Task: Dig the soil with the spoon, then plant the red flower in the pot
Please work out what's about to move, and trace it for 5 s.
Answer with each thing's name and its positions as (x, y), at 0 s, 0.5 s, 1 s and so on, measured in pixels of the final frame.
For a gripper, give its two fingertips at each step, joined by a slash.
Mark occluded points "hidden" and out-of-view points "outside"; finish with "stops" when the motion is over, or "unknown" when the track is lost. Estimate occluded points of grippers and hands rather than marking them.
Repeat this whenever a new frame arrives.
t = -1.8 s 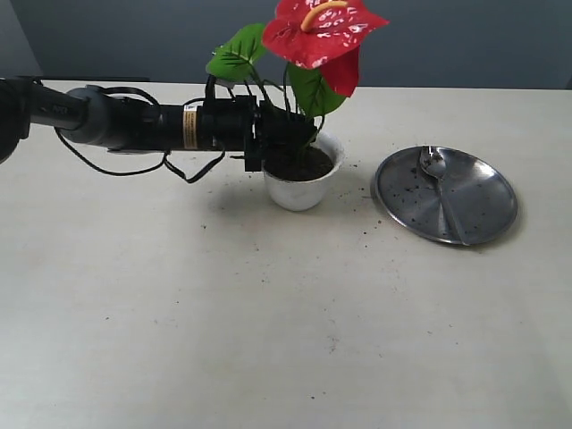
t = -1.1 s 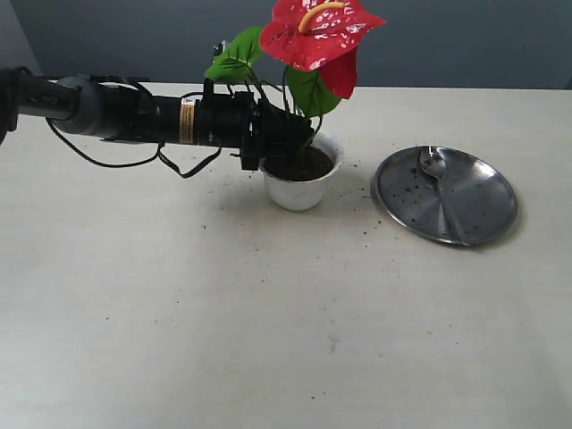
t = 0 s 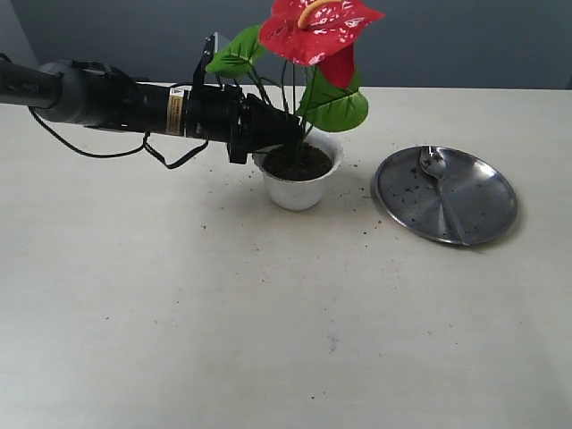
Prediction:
red flower plant: (300, 63) (299, 62) (298, 62) (300, 64) (285, 54) (288, 57) (282, 57) (271, 57) (256, 58) (242, 59) (241, 58)
white pot with soil: (299, 169) (299, 169) (299, 169) (297, 168) (282, 163) (282, 163) (279, 162) (270, 161) (262, 159) (254, 158) (251, 157)
green leaf: (333, 98) (339, 193) (344, 262) stops
robot's left gripper: (304, 124)/(307, 134) (301, 126)/(304, 136) (297, 118)/(300, 129) (293, 124)/(296, 135) (272, 114)/(275, 124) (271, 111)/(276, 128) (265, 115)/(270, 132) (262, 109)/(267, 127) (260, 114)/(265, 132) (246, 110)/(251, 128) (238, 103)/(243, 120)

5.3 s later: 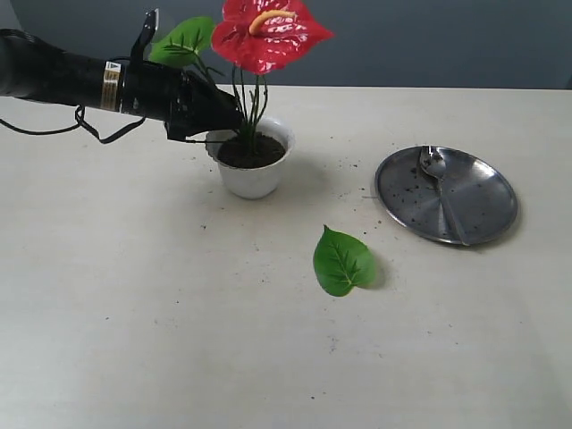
red flower plant: (245, 61) (246, 43) (196, 38) (217, 51) (218, 48) (223, 56) stops
white pot with soil: (250, 156) (250, 156) (236, 149) (225, 146) stops
robot's left gripper: (240, 103)/(245, 120) (243, 97)/(251, 112) (212, 99)/(220, 114) (215, 96)/(223, 111) (210, 99)/(220, 116) (199, 90)/(209, 110) (182, 97)/(192, 116) (155, 74)/(166, 90) (127, 66)/(130, 69) (108, 14)/(108, 14) outside

